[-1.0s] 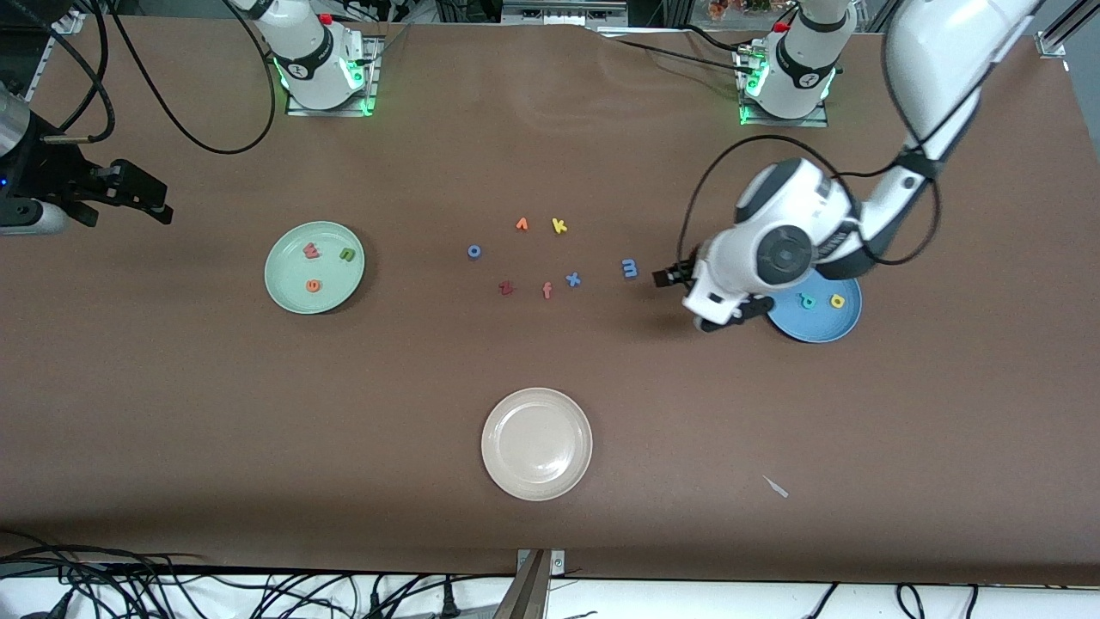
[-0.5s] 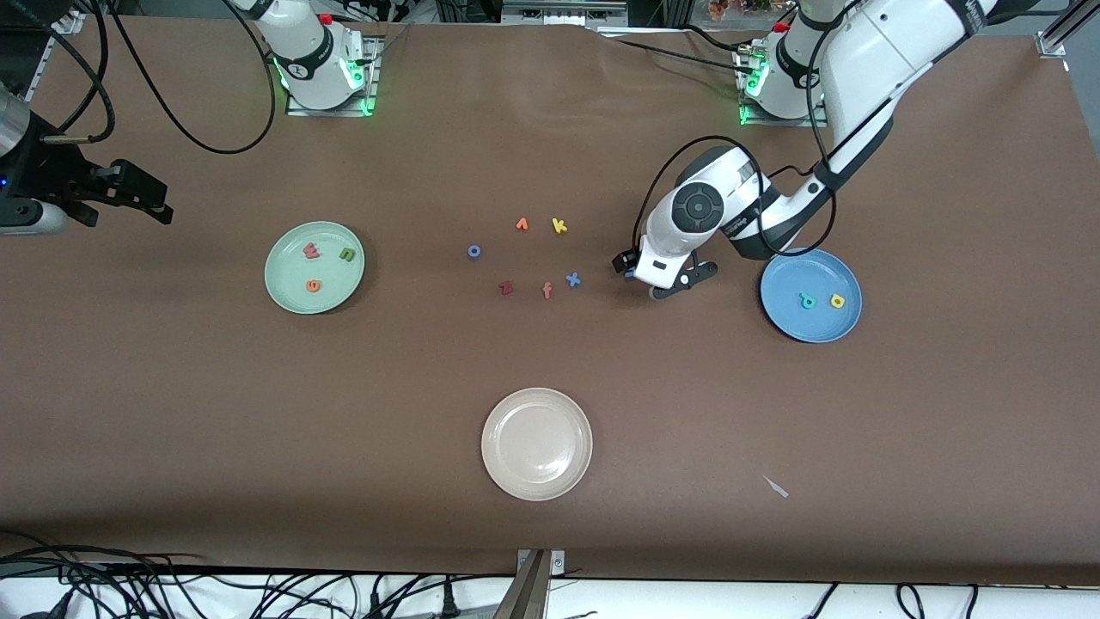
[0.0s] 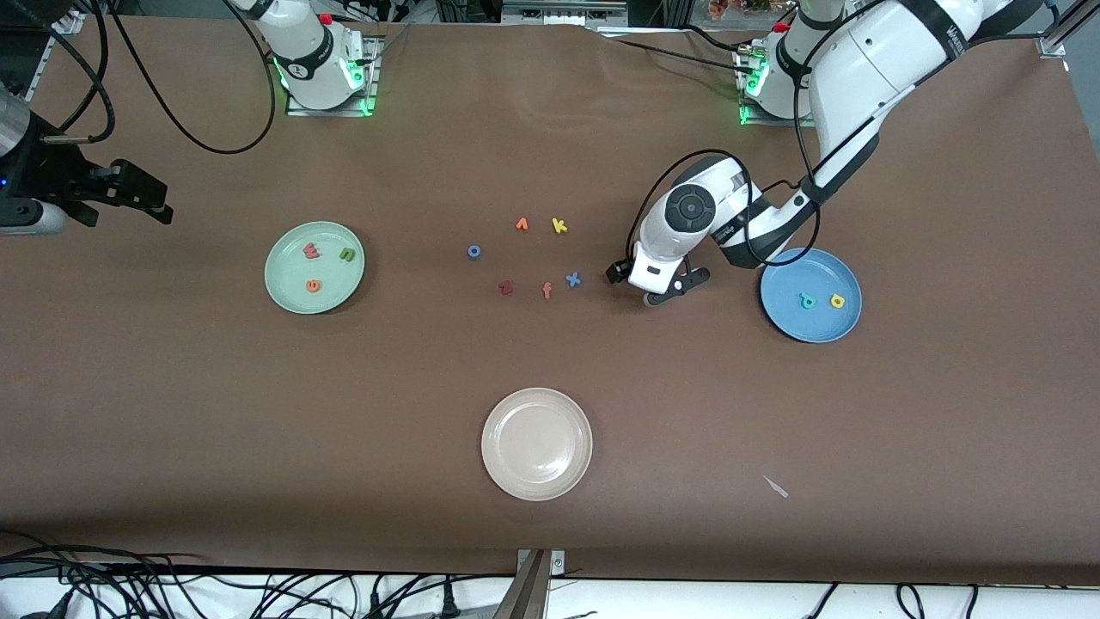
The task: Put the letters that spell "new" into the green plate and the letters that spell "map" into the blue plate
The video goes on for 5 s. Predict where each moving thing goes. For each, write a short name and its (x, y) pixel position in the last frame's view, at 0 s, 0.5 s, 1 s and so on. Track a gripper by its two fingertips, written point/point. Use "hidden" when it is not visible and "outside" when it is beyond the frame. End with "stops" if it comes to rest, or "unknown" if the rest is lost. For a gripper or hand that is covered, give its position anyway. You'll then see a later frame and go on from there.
robot's left gripper: (618, 277)/(654, 260) (620, 279)/(648, 265) (623, 278)/(639, 271) (626, 277)/(637, 272) (657, 295)/(668, 289) (758, 304)/(771, 299) (807, 304)/(820, 302) (810, 316)/(842, 312) (817, 339)/(871, 334) (815, 343)/(872, 337) (841, 333)/(901, 335)

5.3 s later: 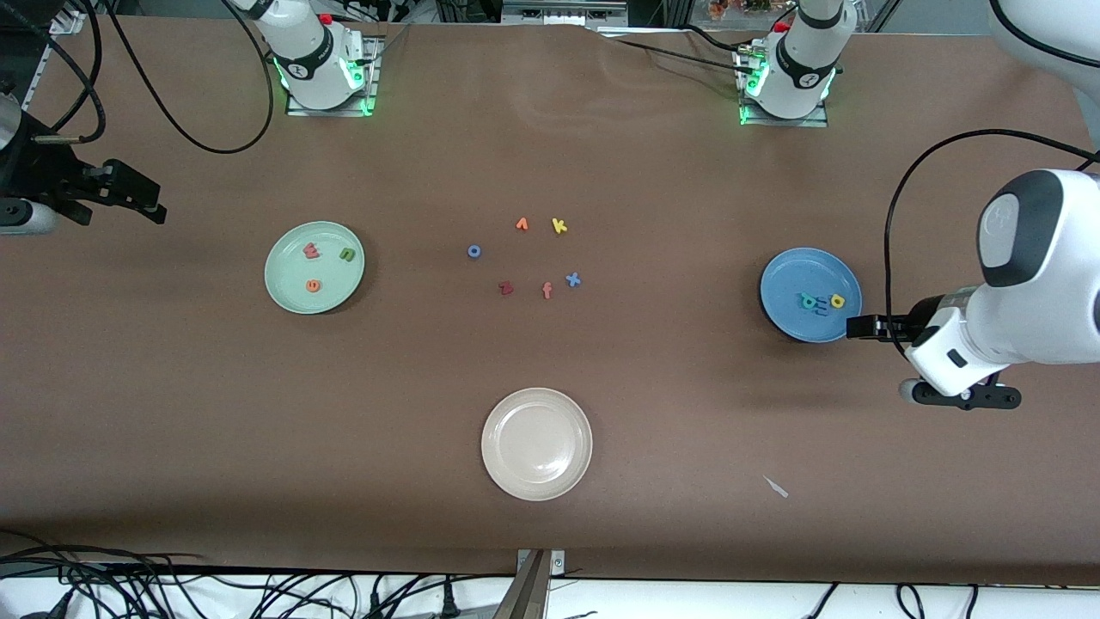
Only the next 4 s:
robot's left gripper: (851, 331)/(909, 334) (849, 337)/(905, 343) (841, 341)/(896, 346) (832, 341)/(886, 348) (832, 341)/(886, 349) (847, 341)/(903, 348) (904, 286)/(970, 296) (886, 272)/(951, 285) (876, 264)/(940, 278)

